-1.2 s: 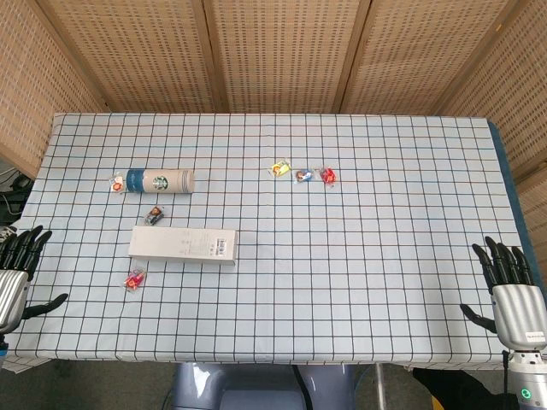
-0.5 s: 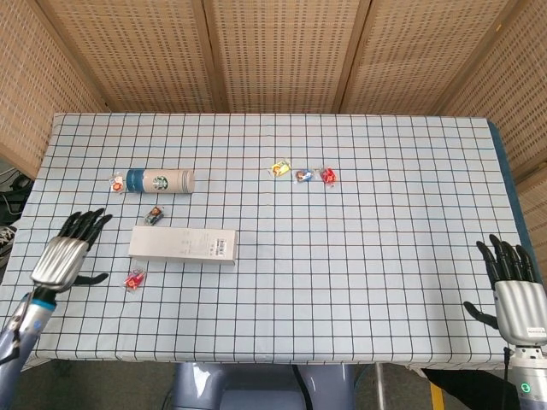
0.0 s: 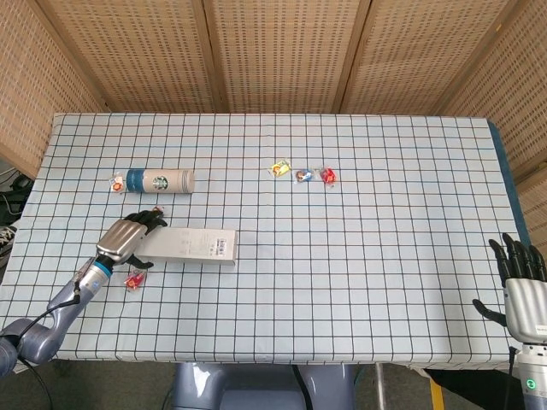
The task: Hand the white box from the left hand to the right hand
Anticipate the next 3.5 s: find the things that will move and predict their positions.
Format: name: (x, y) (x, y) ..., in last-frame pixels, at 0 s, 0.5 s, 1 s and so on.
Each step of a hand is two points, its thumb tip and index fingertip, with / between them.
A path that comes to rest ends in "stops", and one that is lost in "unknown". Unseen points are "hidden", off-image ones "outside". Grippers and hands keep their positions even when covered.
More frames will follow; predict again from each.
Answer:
long white box: (183, 245) (189, 235) (247, 226) (309, 222) (329, 228) (325, 230) (326, 226) (330, 224)
left robot hand: (153, 265)/(167, 225) (161, 256)/(168, 218) (216, 247)/(224, 208) (274, 242)/(285, 202) (293, 247)/(305, 207) (290, 249)/(302, 209) (291, 252)/(308, 199) (275, 245)/(292, 181)
right robot hand: (473, 301)/(490, 240) (470, 299)/(486, 239) (432, 281)/(432, 217) (388, 262)/(373, 196) (363, 258)/(344, 196) (364, 253)/(348, 198) (364, 249)/(352, 203) (369, 248)/(358, 203)

